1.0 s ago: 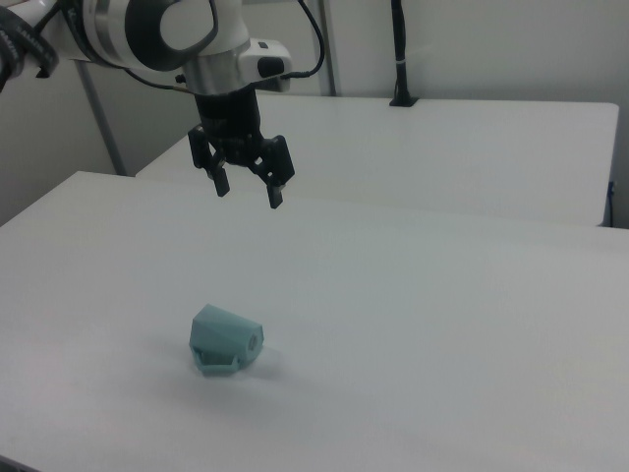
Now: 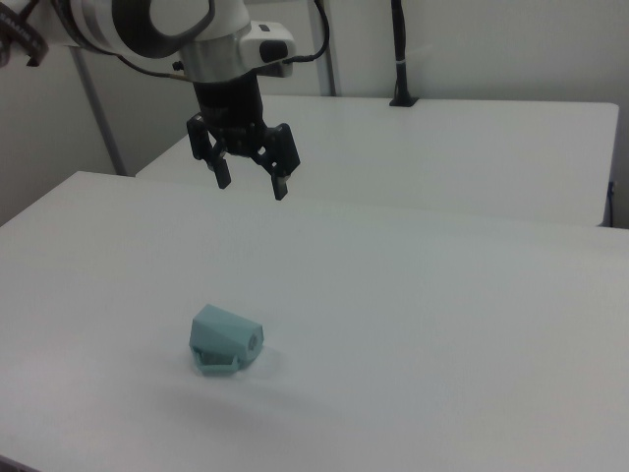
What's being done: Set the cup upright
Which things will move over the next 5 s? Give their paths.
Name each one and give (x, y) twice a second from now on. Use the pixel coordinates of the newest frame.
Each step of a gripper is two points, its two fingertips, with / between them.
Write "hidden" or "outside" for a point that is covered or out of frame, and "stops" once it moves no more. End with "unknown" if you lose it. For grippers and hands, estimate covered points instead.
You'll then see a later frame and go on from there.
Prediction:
gripper: (280, 193)/(229, 183) (253, 195)/(201, 187) (215, 186)/(174, 186) (190, 192)/(155, 197) (172, 243)/(141, 251) (188, 284)/(165, 297) (206, 299)/(187, 316) (211, 299)/(194, 319) (215, 311)/(198, 333) (224, 315)/(218, 326) (228, 324)/(226, 327)

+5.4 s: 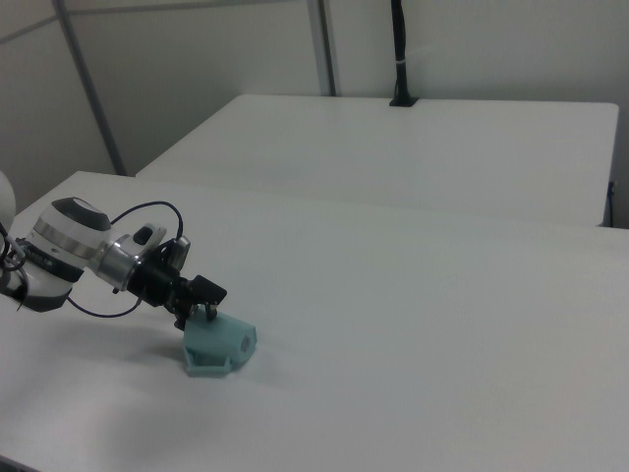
teal hexagonal cup: (218, 340) (222, 339) (220, 321) (217, 299) (217, 283) (216, 267) (220, 271) (225, 278) stops
gripper: (228, 329)/(228, 329) (231, 327)/(231, 327) (231, 312)/(231, 312) (220, 287)/(220, 287) (213, 273)/(213, 273) (229, 262)/(229, 262) (234, 278)/(234, 278) (241, 283)/(241, 283) (243, 289)/(236, 281) (251, 296)/(224, 266) (245, 247)/(215, 216)

